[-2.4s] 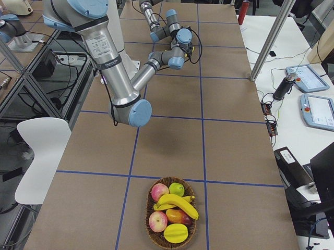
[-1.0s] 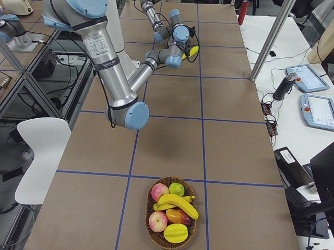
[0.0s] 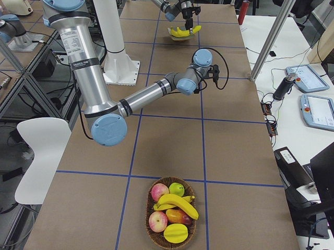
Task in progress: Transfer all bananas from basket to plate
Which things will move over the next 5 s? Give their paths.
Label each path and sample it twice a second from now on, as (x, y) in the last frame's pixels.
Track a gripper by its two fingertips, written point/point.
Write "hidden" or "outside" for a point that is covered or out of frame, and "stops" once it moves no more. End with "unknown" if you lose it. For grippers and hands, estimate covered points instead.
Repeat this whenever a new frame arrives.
yellow banana: (190, 32) (187, 28) (185, 27) (185, 30) (184, 31) stops
robot's left gripper: (190, 36)/(191, 35) (187, 28)/(188, 27) (186, 30)/(187, 30) (186, 33)/(186, 33) (186, 32)/(187, 32) (189, 24)/(190, 24) (195, 14)/(195, 15) (198, 12)/(198, 13) (199, 12)/(198, 14) (200, 12)/(200, 14) (201, 14)/(200, 16)
robot's right gripper: (195, 76)/(195, 90) (196, 96)/(198, 110) (197, 99)/(198, 114) (197, 100)/(198, 114) (197, 100)/(198, 114) (200, 106)/(201, 121) (201, 133)/(204, 148) (202, 161)/(206, 177) (204, 181)/(201, 198) (206, 197)/(200, 213) (202, 200)/(195, 216)

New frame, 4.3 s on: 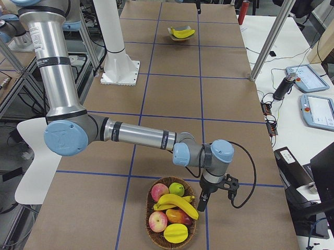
robot's left gripper: (200, 12)/(199, 14) (201, 13)/(200, 15) (201, 15)/(200, 17) (201, 15)/(201, 17) (202, 16)/(201, 17) (202, 16)/(201, 18) (202, 16)/(201, 18) (202, 16)/(201, 18) stops
robot's right gripper: (205, 193)/(200, 210) (204, 199)/(197, 215) (199, 202)/(192, 216) (196, 206)/(191, 215) (196, 204)/(190, 216) (194, 203)/(188, 216) (192, 203)/(186, 216) (191, 203)/(185, 216) (190, 206)/(188, 212) (196, 201)/(194, 207) (199, 204)/(197, 211)

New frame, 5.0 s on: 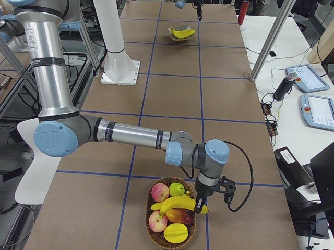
large curved yellow banana: (182, 205) (204, 167) (211, 131) (207, 97) hidden hidden (187, 47) stops
robot's left gripper: (201, 19)/(200, 21) (201, 19)/(200, 21) (203, 20)/(204, 21) (206, 24)/(207, 25) (200, 31)/(203, 29) (187, 32)/(189, 27) (177, 36)/(177, 30) (175, 44)/(176, 38) (178, 47)/(178, 41) (179, 49)/(179, 43) (178, 51)/(179, 46)
robot's right gripper: (199, 203)/(197, 211) (220, 174)/(218, 182) (228, 123)/(226, 129) (221, 94)/(219, 99) (209, 68)/(207, 74) (200, 54)/(199, 59) (194, 46)/(193, 52) stops

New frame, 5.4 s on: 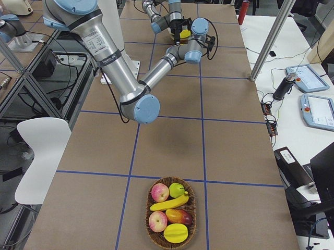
large curved yellow banana: (185, 47) (185, 47) (185, 47) (184, 46) (183, 36) (182, 28) stops
robot's left gripper: (178, 53)/(178, 49) (178, 53)/(178, 51) (178, 53)/(178, 51) (179, 52)/(180, 50) (179, 39)/(181, 38) (178, 29)/(180, 28) (177, 28)/(180, 27) (178, 29)/(181, 29) (180, 27)/(184, 27) (181, 27)/(185, 27) (181, 26)/(189, 24)
robot's right gripper: (194, 47)/(192, 52) (194, 46)/(192, 54) (196, 43)/(191, 56) (198, 45)/(194, 58) (201, 48)/(196, 61) (202, 50)/(198, 63) stops

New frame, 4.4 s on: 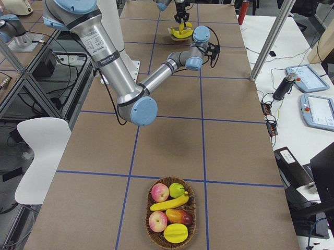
robot's left gripper: (181, 27)/(185, 27) (182, 26)/(189, 25) (181, 26)/(189, 24) (185, 25)/(193, 23) (193, 26)/(202, 25) (194, 33)/(202, 33) (193, 38)/(200, 38) (192, 41)/(199, 42) (192, 45)/(199, 46) stops
robot's right gripper: (202, 52)/(197, 65) (202, 52)/(197, 65) (202, 53)/(197, 65) (204, 56)/(199, 68) (208, 77)/(205, 90) (211, 116)/(212, 131) (211, 149)/(216, 165) (203, 169)/(210, 187) (193, 180)/(200, 198) (189, 188)/(195, 202) (186, 191)/(192, 204)

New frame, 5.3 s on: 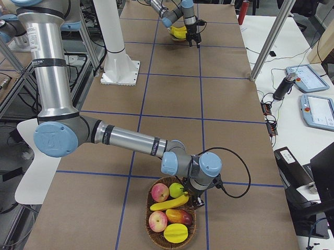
slender yellow banana: (171, 203) (170, 203) (170, 203) (169, 204) (169, 204) (172, 202) (174, 201) (178, 204) (183, 193) hidden hidden
robot's right gripper: (185, 191)/(191, 205) (183, 191)/(189, 204) (181, 192)/(187, 204) (180, 193)/(184, 204) (180, 193)/(183, 201) (181, 193)/(184, 199) (186, 189)/(189, 196) (190, 193)/(193, 201) (198, 184)/(200, 192) (208, 147)/(208, 154) (210, 105)/(209, 112)

